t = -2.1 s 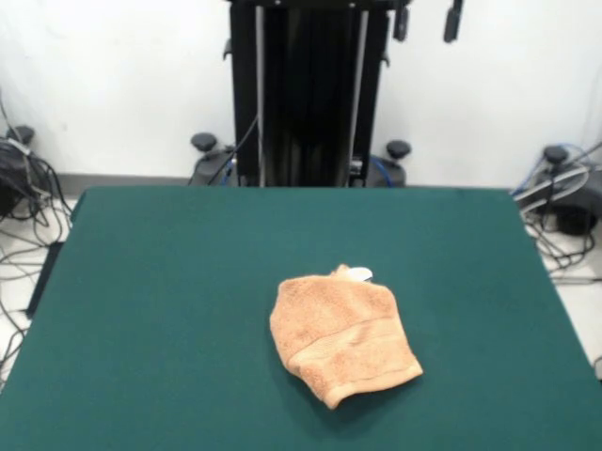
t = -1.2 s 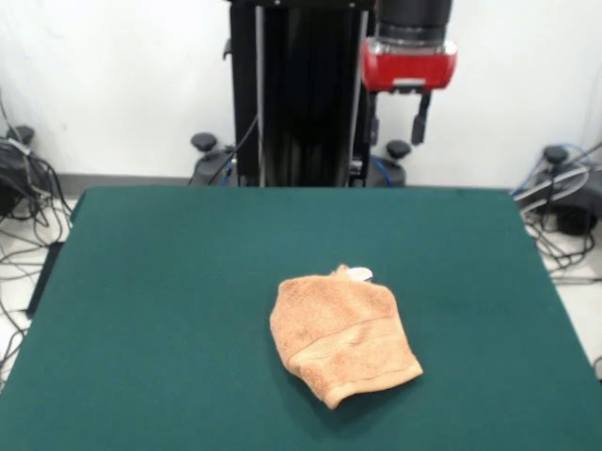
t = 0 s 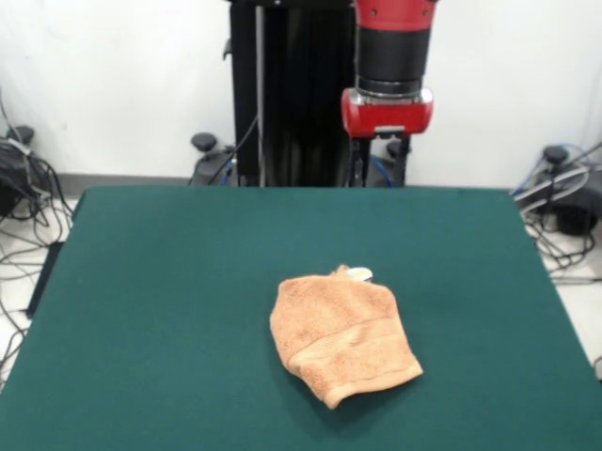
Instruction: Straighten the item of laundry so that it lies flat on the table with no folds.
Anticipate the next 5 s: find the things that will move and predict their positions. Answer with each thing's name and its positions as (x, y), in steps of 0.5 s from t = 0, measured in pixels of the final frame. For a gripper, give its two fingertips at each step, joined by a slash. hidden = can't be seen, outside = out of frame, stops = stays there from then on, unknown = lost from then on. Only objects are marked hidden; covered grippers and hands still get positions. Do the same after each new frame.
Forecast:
gripper: (395, 180)/(365, 182) (385, 227)/(352, 228) (364, 295)/(329, 295) (328, 319)/(295, 317) (314, 309)/(283, 307) (312, 311)/(281, 309) (330, 316)/(299, 314) (331, 317)/(300, 315) (327, 317)/(304, 316) (317, 319)/(317, 319) (319, 314)/(319, 314)

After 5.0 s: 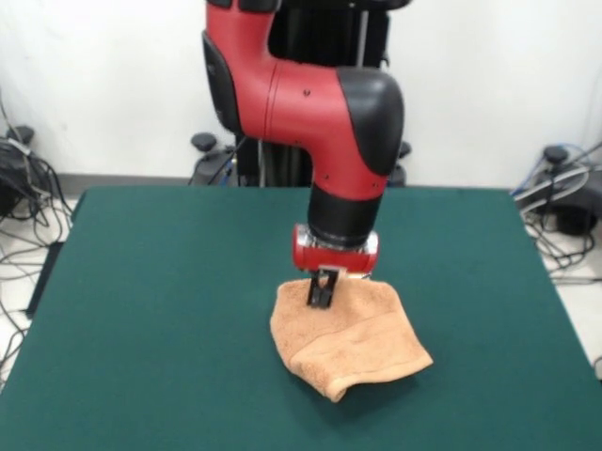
orange towel: (345, 333) (345, 334) (345, 334) (345, 334) (345, 334) (345, 334) (345, 334) (345, 334) (345, 334) (351, 340) (358, 348)
gripper: (319, 317)/(319, 317) (326, 281)/(326, 281) (334, 282)/(302, 279) (334, 281)/(302, 278) (348, 274)/(319, 264) (339, 256)/(320, 240) (335, 254)/(316, 237) (335, 255)/(314, 238) (324, 278)/(304, 260) (326, 303)/(307, 285) (352, 320)/(332, 301)

